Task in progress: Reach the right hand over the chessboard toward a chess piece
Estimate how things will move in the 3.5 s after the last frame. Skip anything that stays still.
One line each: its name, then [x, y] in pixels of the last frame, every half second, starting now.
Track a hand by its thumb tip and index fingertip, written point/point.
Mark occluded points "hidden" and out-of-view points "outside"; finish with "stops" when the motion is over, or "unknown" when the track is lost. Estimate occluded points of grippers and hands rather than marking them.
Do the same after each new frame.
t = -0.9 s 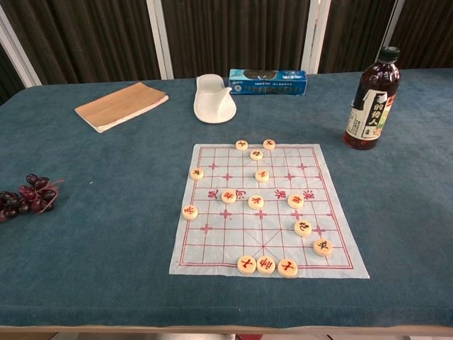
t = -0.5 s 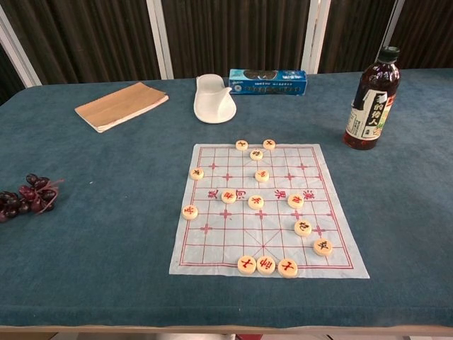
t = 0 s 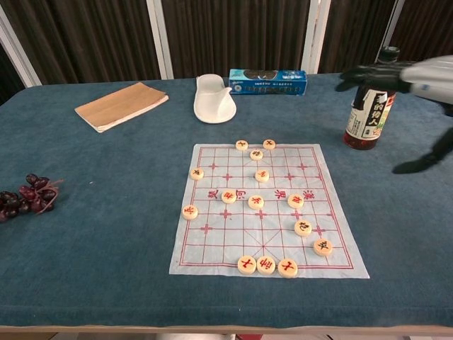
round wooden chess piece with red character: [262, 176] [262, 176] [262, 176] [262, 176] [261, 175] [243, 159] [231, 161] [228, 165]
right robot hand, silver with black fingers: [394, 170]/[337, 89] [293, 159]/[260, 121] [269, 188]/[251, 170] [266, 184]/[255, 171] [263, 182]/[256, 170] [243, 167]/[237, 155] [230, 169]/[226, 157] [228, 171]/[222, 157]

